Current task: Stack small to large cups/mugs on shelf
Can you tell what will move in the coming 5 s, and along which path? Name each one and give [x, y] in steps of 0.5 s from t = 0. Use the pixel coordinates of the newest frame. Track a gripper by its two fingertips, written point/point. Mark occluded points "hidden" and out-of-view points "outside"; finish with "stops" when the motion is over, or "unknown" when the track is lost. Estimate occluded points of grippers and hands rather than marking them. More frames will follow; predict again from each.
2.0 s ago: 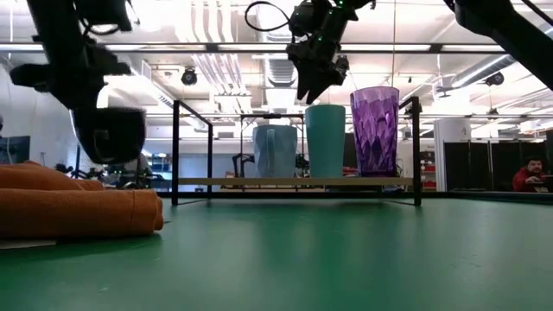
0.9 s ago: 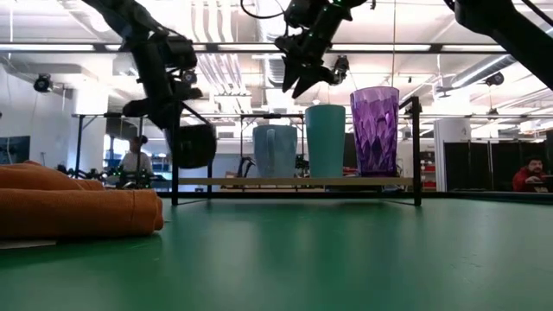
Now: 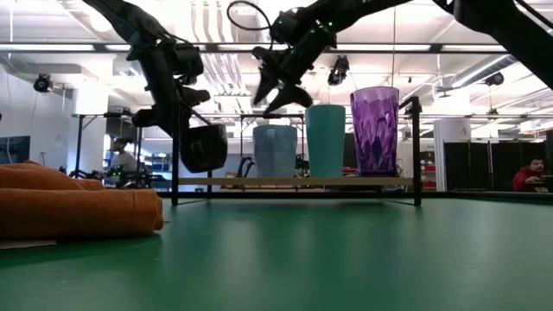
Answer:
black mug: [204, 149] [206, 146] [208, 144] [210, 147] [212, 154] [214, 155] stops
robot's left gripper: [187, 145]/[187, 145] [190, 143]/[190, 143] [193, 143]/[193, 143] [195, 142]/[196, 142] [195, 143]/[198, 142] [197, 143]/[201, 141] [197, 137]/[201, 135] [189, 132]/[193, 130] [178, 127]/[181, 126] [182, 142]/[183, 141] [193, 146]/[193, 146]
robot's right gripper: [256, 105]/[265, 113] [232, 103]/[241, 112] [227, 116]/[237, 123] [225, 126]/[235, 133] [227, 132]/[236, 138] [229, 133]/[238, 139] [233, 135]/[242, 141] [233, 134]/[242, 140] [233, 134]/[242, 140] [234, 132]/[243, 138] [239, 125]/[249, 130]

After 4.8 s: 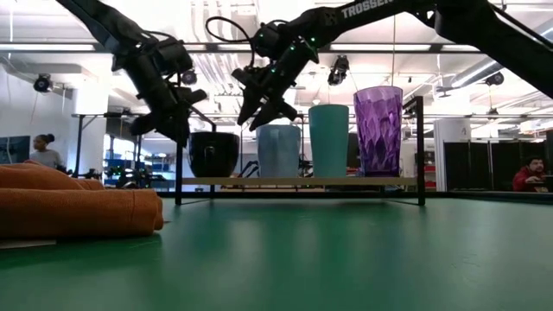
black mug: [214, 155] [222, 154] stops
robot's left gripper: [191, 146]/[191, 146] [202, 145]/[202, 145] [202, 144]/[202, 144] [203, 144]/[203, 144] [202, 144]/[203, 144] [203, 144]/[203, 144] [205, 142]/[205, 142] [195, 122]/[195, 122] [174, 8]/[174, 8] outside [137, 35]/[136, 34]
robot's right gripper: [238, 124]/[248, 129] [242, 126]/[251, 131] [244, 128]/[254, 132] [248, 145]/[254, 149] [245, 146]/[245, 147] [247, 149]/[247, 149] [248, 150]/[248, 150] [254, 123]/[254, 123] [292, 1]/[292, 1] outside outside

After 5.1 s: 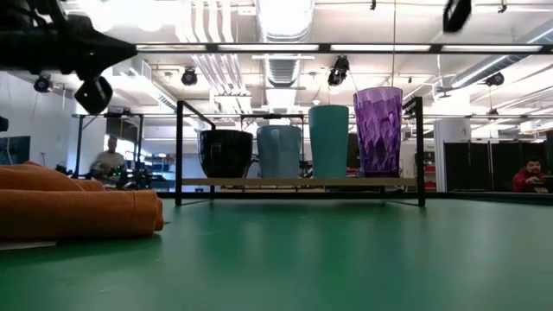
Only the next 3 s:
robot's left gripper: [136, 51]/[136, 51] [129, 96]/[129, 95] [136, 115]/[136, 114] [134, 139]/[134, 138] stops
robot's right gripper: outside [437, 18]/[437, 18] [428, 78]/[428, 78] [452, 79]/[452, 79] [451, 84]/[451, 84] stops

